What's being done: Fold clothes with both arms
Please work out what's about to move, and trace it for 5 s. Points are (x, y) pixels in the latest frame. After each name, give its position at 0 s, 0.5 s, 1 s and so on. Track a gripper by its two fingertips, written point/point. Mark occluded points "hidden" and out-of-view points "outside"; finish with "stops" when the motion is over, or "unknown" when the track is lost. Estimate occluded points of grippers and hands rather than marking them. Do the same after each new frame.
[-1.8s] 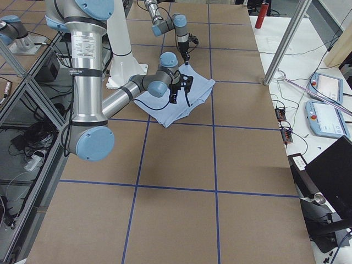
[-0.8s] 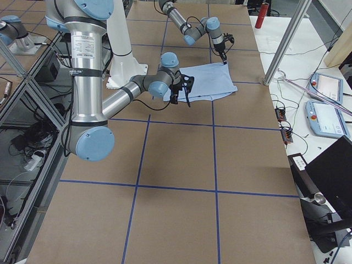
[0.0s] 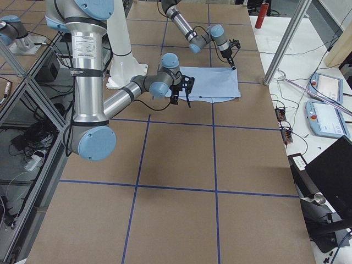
robot's left gripper: (234, 70)/(234, 70) (235, 63)/(236, 67) (226, 53)/(227, 59) (221, 48)/(222, 54) (219, 50)/(219, 56) (218, 51)/(219, 57) (218, 52)/(218, 57) (218, 52)/(218, 58) stops
robot's right gripper: (181, 92)/(177, 104) (182, 92)/(178, 104) (180, 86)/(178, 97) (177, 84)/(177, 92) (173, 88)/(175, 96) (172, 91)/(174, 99) (171, 93)/(173, 100) (171, 93)/(173, 101) (171, 94)/(173, 102) (174, 99)/(177, 107) (178, 103)/(181, 111)

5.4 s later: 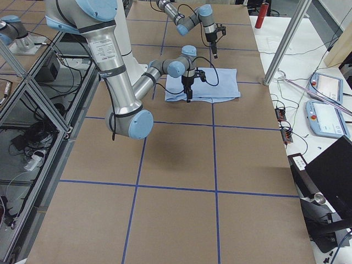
robot's right gripper: (186, 93)/(189, 101) (193, 89)/(196, 97) (193, 91)/(196, 99) (190, 94)/(194, 101) (189, 95)/(192, 103) (191, 95)/(194, 102) (192, 95)/(195, 103) (193, 97)/(196, 104) (196, 98)/(199, 105) (198, 103)/(202, 110) (203, 100)/(207, 108)

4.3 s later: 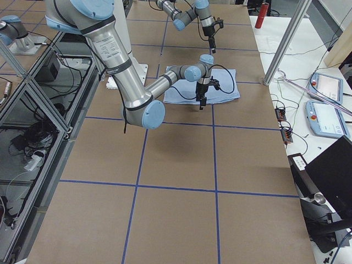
robot's left gripper: (214, 49)/(214, 54) (214, 49)/(214, 54) (214, 49)/(214, 54) (214, 49)/(214, 54) (203, 49)/(203, 53) (183, 58)/(187, 61) (167, 65)/(172, 69) (164, 66)/(168, 71) (166, 66)/(170, 71) (167, 68)/(170, 71) (168, 69)/(170, 70)
robot's right gripper: (197, 102)/(201, 109) (202, 101)/(205, 109) (208, 95)/(211, 103) (215, 92)/(219, 100) (209, 85)/(212, 94) (196, 81)/(197, 92) (191, 78)/(191, 89) stops

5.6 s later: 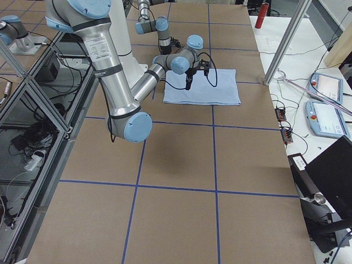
robot's left gripper: (169, 69)/(170, 69) (168, 67)/(168, 67) (168, 67)/(168, 67) (167, 67)/(168, 67) (167, 67)/(167, 67) (167, 67)/(167, 67) (167, 67)/(167, 67) (167, 67)/(167, 67) (167, 67)/(168, 67) (166, 66)/(166, 66) (155, 57)/(155, 58)
robot's right gripper: (189, 78)/(188, 90) (182, 77)/(178, 87) (175, 81)/(168, 89) (173, 86)/(166, 93) (171, 89)/(163, 96) (169, 90)/(161, 97) (169, 91)/(161, 97) (167, 92)/(163, 96) (167, 92)/(166, 92) (168, 85)/(167, 86) (157, 73)/(157, 74)

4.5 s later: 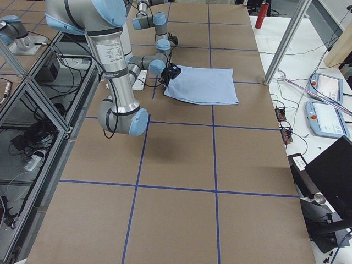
light blue garment: (200, 84) (196, 83) (192, 82) (188, 81) (191, 82) (194, 82) stops
robot's left gripper: (166, 66)/(167, 66) (155, 58)/(155, 58) (150, 52)/(150, 53) (171, 55)/(172, 55) (185, 57)/(185, 57) (204, 59)/(205, 60) (215, 55)/(220, 59) (215, 47)/(219, 51) (214, 41)/(217, 45) stops
robot's right gripper: (168, 86)/(167, 86) (158, 74)/(157, 74) (154, 73)/(154, 73) (173, 76)/(172, 77) (189, 77)/(188, 78) (206, 83)/(205, 84) (221, 86)/(216, 92) (215, 79)/(210, 88) (200, 81)/(196, 89) (203, 88)/(202, 96) (207, 89)/(207, 96)

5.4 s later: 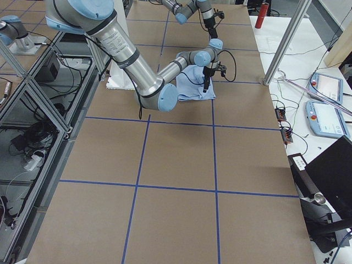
robot's left gripper: (213, 41)/(216, 44) (215, 40)/(218, 43) (215, 40)/(218, 43) (214, 40)/(218, 43) (214, 40)/(217, 43) (213, 42)/(216, 46) (208, 53)/(210, 57) (210, 63)/(211, 66) (210, 65)/(211, 67) (209, 66)/(210, 68) (208, 67)/(208, 69)
robot's right gripper: (205, 84)/(204, 92) (202, 84)/(201, 92) (202, 87)/(202, 95) (205, 90)/(206, 97) (213, 95)/(214, 103) (220, 91)/(222, 99) (225, 80)/(226, 89) (228, 79)/(228, 90) stops

